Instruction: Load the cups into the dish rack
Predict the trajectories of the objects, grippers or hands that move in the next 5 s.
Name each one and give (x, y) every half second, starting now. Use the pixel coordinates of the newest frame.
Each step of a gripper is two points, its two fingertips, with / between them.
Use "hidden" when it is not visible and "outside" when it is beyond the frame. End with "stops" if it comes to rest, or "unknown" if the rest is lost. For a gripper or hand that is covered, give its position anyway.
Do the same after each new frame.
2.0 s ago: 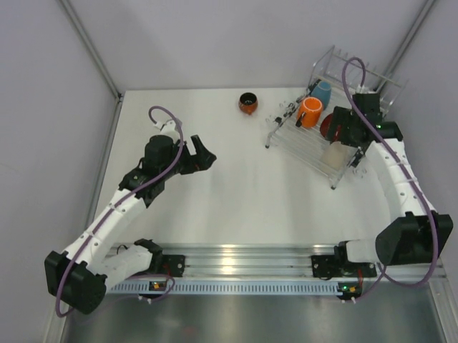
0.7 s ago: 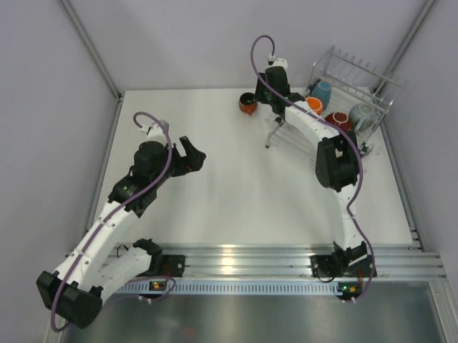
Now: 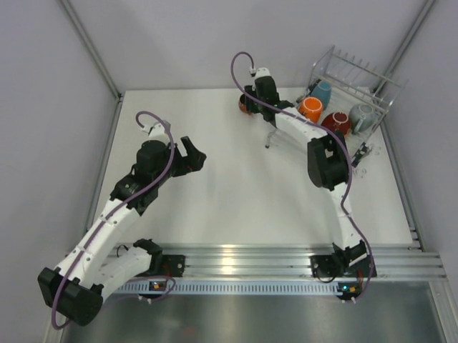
small red-orange mug with black interior: (248, 103) (248, 103) (248, 103) (247, 103) (244, 121) (221, 155) (213, 161) (211, 162) (210, 162) (210, 160) (210, 157)
robot's left gripper: (183, 160)/(204, 155) (183, 161)/(205, 156) (183, 162)/(205, 157) (183, 161)/(204, 156) (166, 153)/(187, 143) (173, 160)/(191, 149) (181, 166)/(194, 156) (189, 167)/(201, 157) (191, 171)/(201, 161) (196, 169)/(204, 160) (201, 166)/(201, 165)
robot's right gripper: (246, 106)/(255, 104) (245, 115)/(253, 113) (244, 113)/(251, 111) (247, 113)/(250, 112) (249, 127)/(251, 127) (226, 164)/(227, 164) (217, 171)/(218, 171) (217, 171)/(218, 170) (214, 170)/(215, 169) (213, 170)/(214, 170) (209, 174)/(211, 172)

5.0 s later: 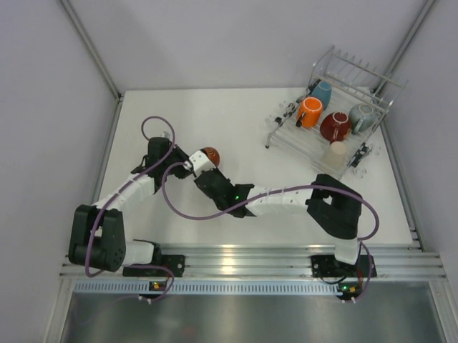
small red-orange mug with black interior: (210, 157) (209, 145) (208, 140) (205, 142) (205, 142) (206, 143) (213, 142) (224, 139) (265, 125) (290, 119) (296, 119)
robot's left gripper: (201, 165)/(201, 165) (204, 153)/(204, 153) (204, 142)/(204, 142) (202, 140)/(202, 140) (202, 142)/(202, 142) (201, 142)/(202, 142) (202, 145)/(204, 143) (203, 147)/(206, 144) (196, 149)/(202, 145) (195, 153)/(202, 149) (194, 153)/(202, 149)
robot's right gripper: (208, 174)/(211, 172) (204, 178)/(223, 164) (222, 164)/(231, 157) (210, 169)/(211, 166) (202, 164)/(203, 164) (202, 164)/(202, 163) (213, 161)/(214, 161) (220, 158)/(221, 158) (261, 141)/(262, 141) (291, 135)/(293, 135) (300, 133)/(303, 133)

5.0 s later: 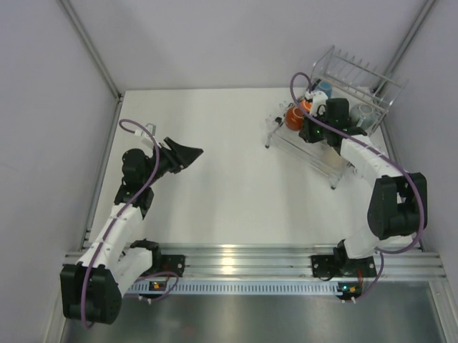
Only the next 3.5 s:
small red-orange mug with black interior: (296, 119) (298, 124) (298, 129) (297, 132) stops
robot's left gripper: (194, 153)/(202, 149) (195, 152)/(202, 148) (194, 151)/(202, 147) (194, 150)/(202, 146) (194, 150)/(202, 147) (194, 151)/(202, 147) (182, 137)/(198, 134) (166, 129)/(187, 132)
robot's right gripper: (301, 134)/(303, 133) (305, 137)/(307, 136) (304, 140)/(306, 139) (304, 144)/(306, 143) (304, 143)/(307, 141) (304, 142)/(310, 139) (293, 114)/(317, 106) (282, 119)/(302, 115)

